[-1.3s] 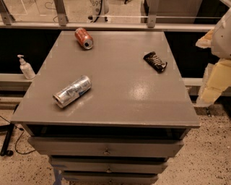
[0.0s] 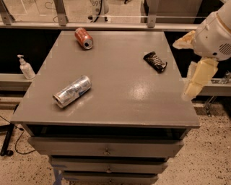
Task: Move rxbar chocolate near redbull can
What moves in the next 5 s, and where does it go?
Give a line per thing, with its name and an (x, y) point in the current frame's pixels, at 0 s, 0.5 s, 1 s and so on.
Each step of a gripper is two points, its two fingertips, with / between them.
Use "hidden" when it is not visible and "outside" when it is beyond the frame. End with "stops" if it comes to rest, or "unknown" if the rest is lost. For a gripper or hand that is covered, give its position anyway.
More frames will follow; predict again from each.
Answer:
robot gripper: (184, 98)/(174, 45) (178, 101)/(166, 48) (175, 95)/(171, 45) (170, 86)/(176, 41) (161, 77)/(174, 42) (155, 71)/(172, 44) (152, 71)/(170, 46) (149, 70)/(167, 49) (150, 68)/(162, 55) (151, 65)/(157, 58) (151, 64)/(156, 56)

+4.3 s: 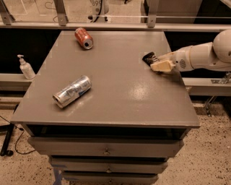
black rxbar chocolate bar: (154, 62) (153, 61) (151, 53) (149, 47) (145, 48) (131, 55) (121, 66) (116, 75) (114, 78) (113, 82) (112, 84)
robot gripper: (151, 66)/(157, 58) (151, 64)/(156, 56) (150, 57)/(154, 49) (150, 51)/(153, 43) (145, 52)/(149, 43) (132, 60)/(135, 50) (122, 68)/(125, 61) (116, 75)/(118, 70) (114, 80)/(116, 75) (112, 83)/(115, 78) (110, 88)/(114, 78)

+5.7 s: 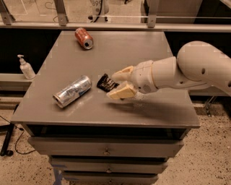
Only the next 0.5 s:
robot gripper: (108, 95)/(113, 76) (119, 98)/(133, 61)

